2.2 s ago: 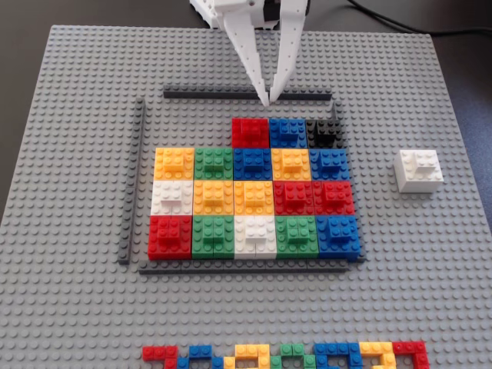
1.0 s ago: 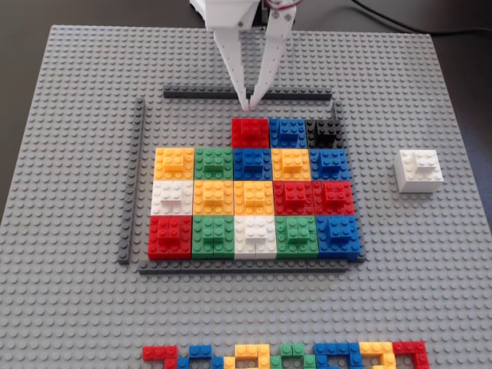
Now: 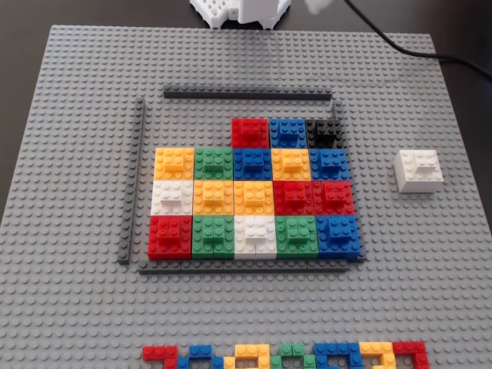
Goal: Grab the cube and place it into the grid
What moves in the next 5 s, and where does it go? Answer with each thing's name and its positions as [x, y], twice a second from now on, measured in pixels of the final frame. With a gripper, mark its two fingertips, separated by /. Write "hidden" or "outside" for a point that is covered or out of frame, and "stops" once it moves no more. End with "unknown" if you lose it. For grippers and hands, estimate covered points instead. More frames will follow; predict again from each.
white LEGO cube: [418, 171] [418, 171] [418, 171] [418, 171] [418, 171] [418, 171] [417, 172] [417, 172] [420, 158] [401, 123] [337, 87]
white robot gripper: outside outside [424, 123]/[434, 121] [418, 137]/[442, 136] [409, 154]/[452, 155] [409, 163]/[458, 165] [410, 165]/[447, 165] [409, 165]/[435, 164] [413, 151]/[439, 148] [392, 113]/[420, 110] [326, 73]/[357, 70]

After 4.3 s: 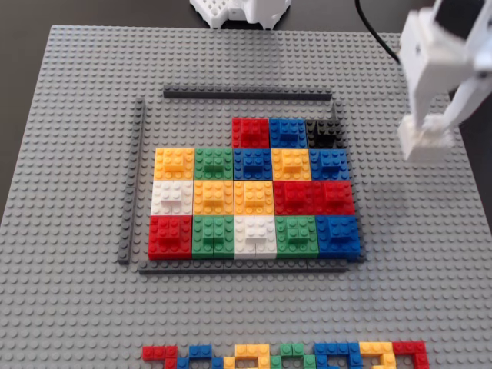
white LEGO cube: [426, 138] [362, 102] [299, 66] [258, 67] [232, 94] [206, 121] [212, 125] [212, 132] [210, 135] stops
white robot gripper: [418, 128]/[446, 125] [352, 89]/[382, 86] [286, 50]/[319, 47] [245, 52]/[276, 49] [220, 82]/[248, 80] [194, 111]/[219, 111] [200, 119]/[224, 119] [200, 126]/[224, 126] [199, 128]/[223, 128] [201, 128]/[225, 128] [200, 129]/[228, 129]

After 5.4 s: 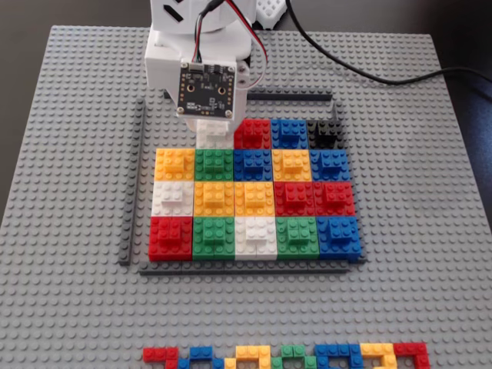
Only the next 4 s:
white robot gripper: [192, 130]/[232, 131] [191, 131]/[233, 134] [192, 129]/[237, 131] [196, 113]/[247, 117] [214, 91]/[249, 91] [231, 68]/[250, 65] [242, 62]/[251, 58] [242, 81]/[250, 78] [241, 100]/[249, 97]

